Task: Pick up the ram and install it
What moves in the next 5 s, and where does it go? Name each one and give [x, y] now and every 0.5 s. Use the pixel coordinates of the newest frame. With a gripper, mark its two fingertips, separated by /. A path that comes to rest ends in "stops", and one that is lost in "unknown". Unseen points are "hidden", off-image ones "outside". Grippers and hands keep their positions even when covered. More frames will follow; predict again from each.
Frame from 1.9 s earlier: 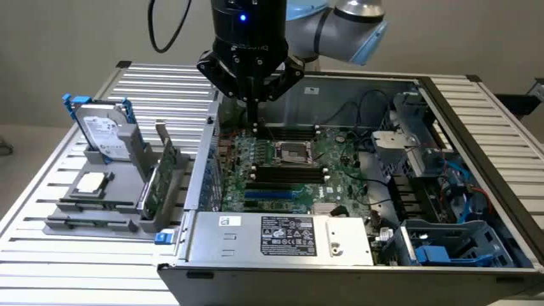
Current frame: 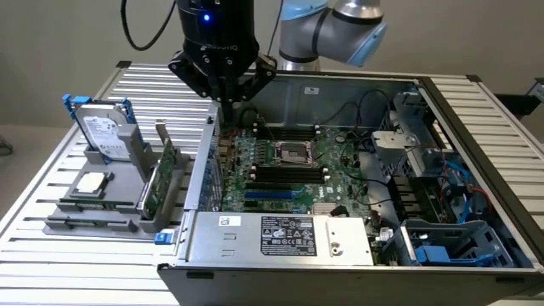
gripper: [228, 119]/[228, 119] [211, 119]/[211, 119] [194, 120]/[194, 120] [178, 121]/[177, 121] [162, 122]/[161, 122] [146, 123]/[146, 123] [131, 124]/[131, 124] [116, 125]/[116, 125] [101, 127]/[101, 127] [92, 129]/[92, 129] [87, 132]/[87, 132]

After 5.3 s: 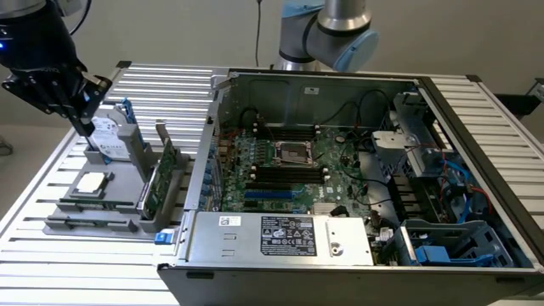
gripper: [84, 133]/[84, 133] [78, 136]/[78, 136] [72, 139]/[72, 139] [66, 144]/[66, 144] [63, 149]/[62, 149] stops

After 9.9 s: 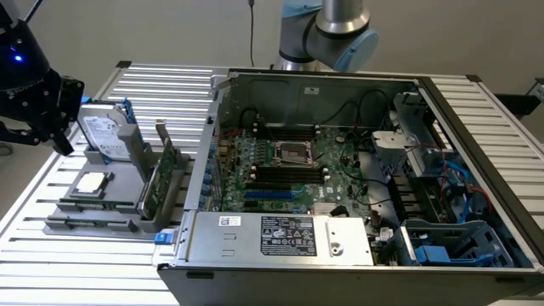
gripper: [61, 153]/[61, 153] [61, 153]/[61, 153] [61, 153]/[61, 154] [61, 154]/[61, 154] [62, 154]/[61, 154] [61, 154]/[61, 154] [63, 152]/[59, 157] [65, 150]/[55, 164] [65, 155]/[54, 172] [64, 163]/[53, 180] [64, 171]/[53, 189]

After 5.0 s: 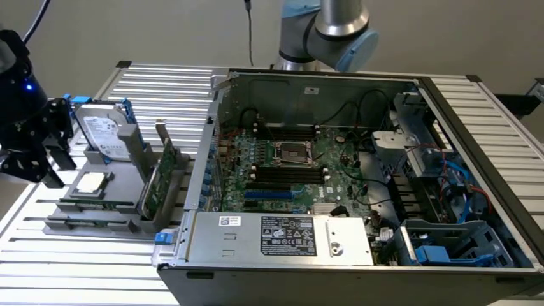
gripper: [64, 171]/[53, 189] [66, 177]/[54, 195] [68, 182]/[57, 200] [70, 187]/[59, 205] [73, 191]/[62, 209] [75, 195]/[65, 212] [78, 198]/[68, 216] [80, 202]/[71, 219] [83, 205]/[74, 223] [85, 208]/[76, 226] [87, 212]/[79, 229]

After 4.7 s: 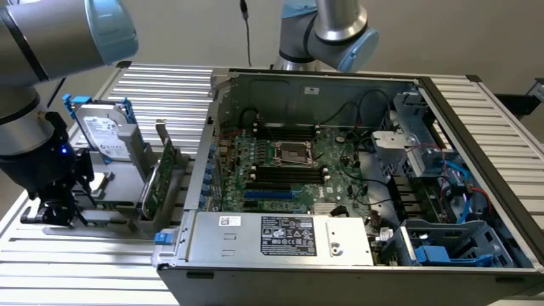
gripper: [86, 210]/[77, 227] [88, 213]/[80, 230] [91, 216]/[83, 233] [96, 218]/[88, 235] [99, 216]/[91, 233] [100, 215]/[93, 232] [98, 216]/[91, 234] [97, 216]/[90, 234] [97, 216]/[91, 234] [96, 219]/[92, 231] [96, 221]/[93, 229]

